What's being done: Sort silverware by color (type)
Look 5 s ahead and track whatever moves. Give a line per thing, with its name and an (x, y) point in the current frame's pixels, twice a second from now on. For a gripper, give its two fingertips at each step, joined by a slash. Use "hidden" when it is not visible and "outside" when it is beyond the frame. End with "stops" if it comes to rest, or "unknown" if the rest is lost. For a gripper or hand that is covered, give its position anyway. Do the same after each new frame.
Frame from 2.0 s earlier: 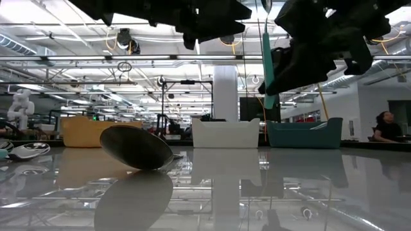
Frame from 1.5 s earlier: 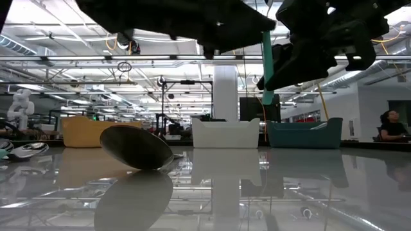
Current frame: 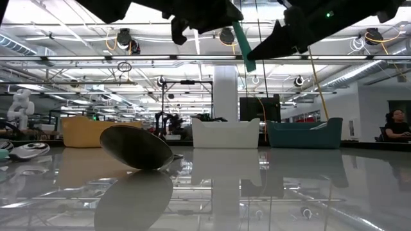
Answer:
teal-handled spoon: (236, 27) (234, 18) (235, 21) (259, 8) (272, 9) (275, 8) (277, 8) (278, 8) (274, 13) (262, 25) (253, 31)
robot's left gripper: (239, 19)/(242, 17) (236, 12)/(239, 9) (238, 15)/(242, 12) (241, 3)/outside outside outside outside outside outside (272, 16)/(273, 14) (257, 19)/(259, 17)
robot's right gripper: (248, 59)/(251, 59) (248, 60)/(251, 59) (250, 62)/(250, 62) (277, 50)/(276, 51) (289, 51)/(285, 55) (291, 42)/(286, 47) (294, 40)/(287, 46) (294, 38)/(287, 45) (297, 38)/(289, 45) (269, 61)/(261, 73) (261, 74)/(259, 77)

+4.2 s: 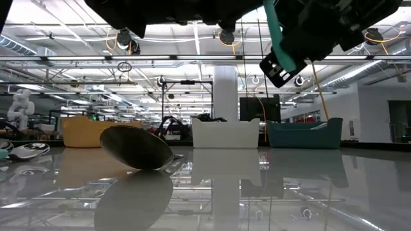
teal-handled spoon: (271, 16) (254, 32) (253, 28) (253, 30) (242, 38) (233, 53) (228, 87) (223, 122) hidden hidden hidden
robot's left gripper: outside (258, 22)/(260, 20) (257, 16)/(260, 14) (257, 25)/(260, 23) (219, 77)/(229, 77) (198, 88)/(205, 92) (189, 89)/(195, 90) (190, 88)/(196, 89) (192, 86)/(198, 86) (194, 86)/(199, 86) (194, 89)/(198, 87)
robot's right gripper: (278, 46)/(268, 58) (263, 72)/(261, 76) (258, 74)/(256, 77) (257, 74)/(257, 75) (250, 76)/(251, 76) (241, 81)/(243, 81) (239, 107)/(240, 107) (246, 117)/(247, 116) (248, 113)/(250, 112) (244, 75)/(245, 76) (268, 87)/(265, 89)

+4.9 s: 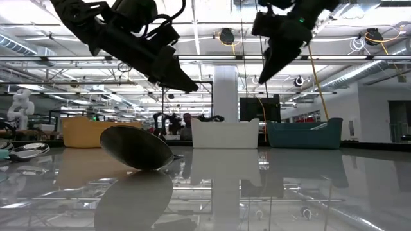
dark metal spoon: (141, 149) (141, 149) (141, 149) (141, 149) (140, 150) (140, 151) (144, 151) (162, 152) (179, 152) (186, 102) (170, 58)
robot's left gripper: (193, 89)/(198, 88) (195, 82)/(196, 75) (189, 68)/(182, 56) (174, 78)/(145, 82) (177, 133)/(130, 143) (178, 145)/(129, 154) (163, 161)/(136, 166) (158, 163)/(156, 163) (164, 161)/(163, 161) (183, 104)/(183, 104) (168, 65)/(168, 65)
robot's right gripper: (261, 80)/(259, 82) (279, 98)/(272, 101) (283, 64)/(273, 72) (288, 69)/(276, 79) (303, 71)/(287, 83) (306, 72)/(290, 83) (305, 72)/(288, 81) (296, 55)/(279, 63) (323, 52)/(306, 60) (321, 57)/(305, 63) (317, 65)/(301, 68)

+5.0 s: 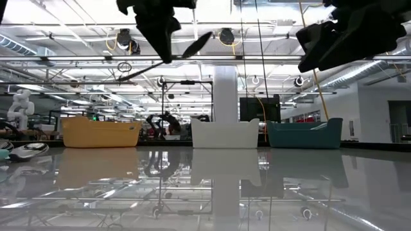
dark metal spoon: (170, 58) (146, 65) (133, 69) (123, 87) (114, 104) (108, 115) (108, 116) (109, 117) (109, 118) hidden hidden
robot's left gripper: (168, 65)/(168, 65) (149, 66)/(149, 66) (137, 69)/(137, 69) (122, 94)/(122, 94) (110, 105)/(110, 105) (107, 114)/(107, 114) (105, 116)/(105, 116) (109, 116)/(109, 116) stops
robot's right gripper: (317, 65)/(301, 68) (313, 79)/(298, 78) (309, 89)/(296, 87) (309, 89)/(297, 88) (302, 88)/(291, 87) (300, 85)/(289, 85) (298, 83)/(287, 82) stops

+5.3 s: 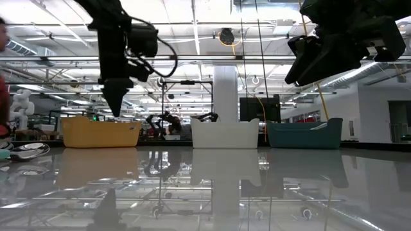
teal-handled fork: (14, 153) (14, 153) (14, 153) (14, 153) (14, 153) (14, 153) (13, 155) (72, 152) (139, 122) (175, 111) (195, 109)
robot's left gripper: (115, 116)/(115, 117) (117, 106)/(116, 107) (107, 92)/(105, 92) (58, 81)/(47, 80) (27, 108)/outside (27, 153)/outside (27, 162)/outside (67, 159)/(57, 162) (139, 117)/(135, 119) (180, 115)/(179, 117) (195, 110)/(194, 112)
robot's right gripper: (297, 82)/(286, 81) (296, 81)/(287, 82) (291, 87)/(285, 92) (287, 50)/(275, 65) (298, 19)/(283, 45) outside/(269, 7) outside outside (217, 37)/(218, 45) (248, 70)/(247, 63) (261, 85)/(252, 70)

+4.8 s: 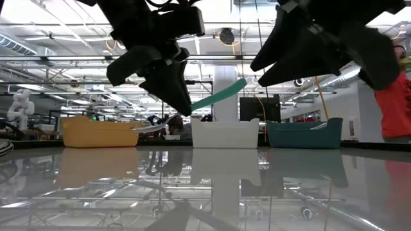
teal-handled fork: (192, 108) (199, 110) (204, 100) (208, 90) (211, 82) (209, 82) (207, 83) (206, 84) (205, 85) (208, 90) (220, 111)
robot's left gripper: (190, 111)/(188, 113) (198, 112)/(197, 113) (216, 93)/(216, 94) (218, 89)/(217, 90) (215, 82)/(215, 83) (214, 81)/(214, 82) (214, 82)/(214, 83) (214, 83)/(214, 84) (210, 86)/(210, 87) (212, 84)/(212, 86) (203, 61)/(204, 65)
robot's right gripper: (260, 83)/(253, 70) (261, 66)/(254, 55) (257, 60)/(256, 55) (251, 58)/(253, 58) (242, 67)/(245, 69) (235, 68)/(237, 70) (233, 68)/(235, 70) (229, 64)/(234, 68) (233, 67)/(236, 70) (233, 68)/(235, 70) (246, 83)/(247, 82)

